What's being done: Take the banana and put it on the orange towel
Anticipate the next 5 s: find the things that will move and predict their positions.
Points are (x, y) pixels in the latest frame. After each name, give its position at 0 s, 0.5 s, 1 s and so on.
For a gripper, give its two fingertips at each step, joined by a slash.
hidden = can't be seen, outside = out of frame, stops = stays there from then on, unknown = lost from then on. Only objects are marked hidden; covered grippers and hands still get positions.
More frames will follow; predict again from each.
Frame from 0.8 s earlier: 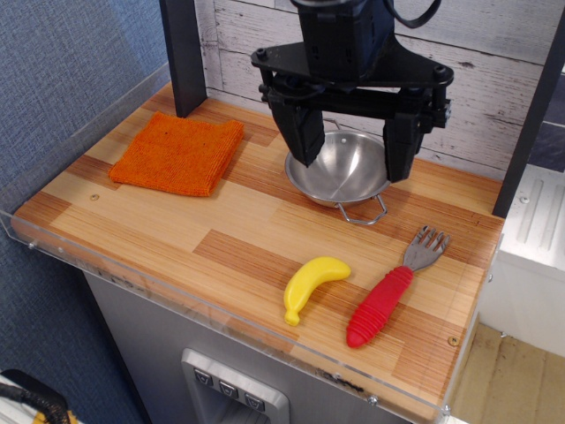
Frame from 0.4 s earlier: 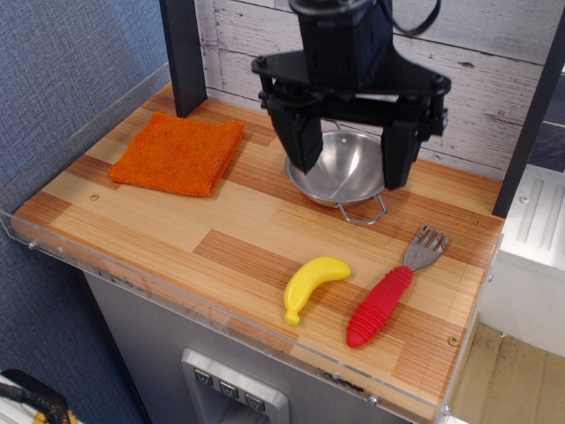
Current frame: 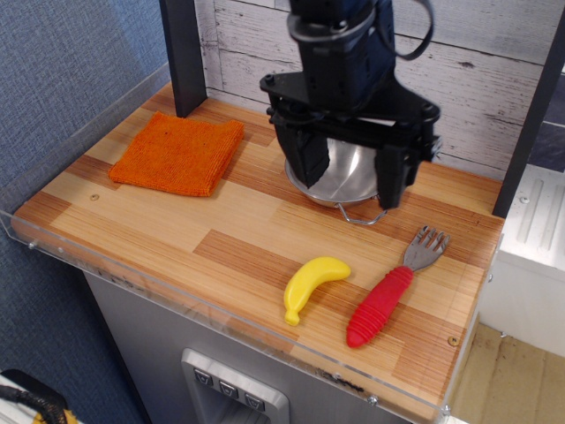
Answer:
yellow toy banana: (311, 284) (311, 284) (311, 284) (311, 284) (311, 284) (315, 288) (319, 291) (310, 285) (308, 255) (279, 191) (213, 153)
black robot gripper: (308, 187)/(388, 208) (279, 218)/(354, 245) (256, 253)/(331, 283) (258, 259)/(324, 280) (266, 262)/(328, 282) (280, 280)/(342, 305) (283, 294)/(345, 322) (287, 299)/(322, 313) (288, 271)/(319, 283) (259, 209)/(292, 219) (192, 170)/(223, 176)

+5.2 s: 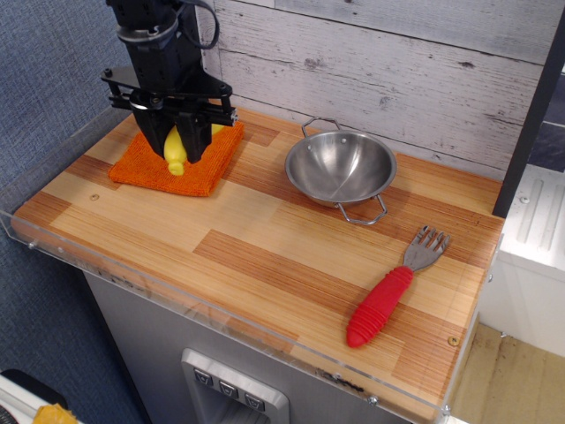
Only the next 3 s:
yellow toy banana: (185, 141) (164, 128) (171, 136) (178, 143) stops
black robot gripper: (164, 158)/(193, 163) (145, 146)/(172, 148) (149, 144)/(179, 146) (153, 141)/(188, 143) (155, 132)/(207, 135) (179, 89)/(233, 95) (215, 80)/(273, 93)

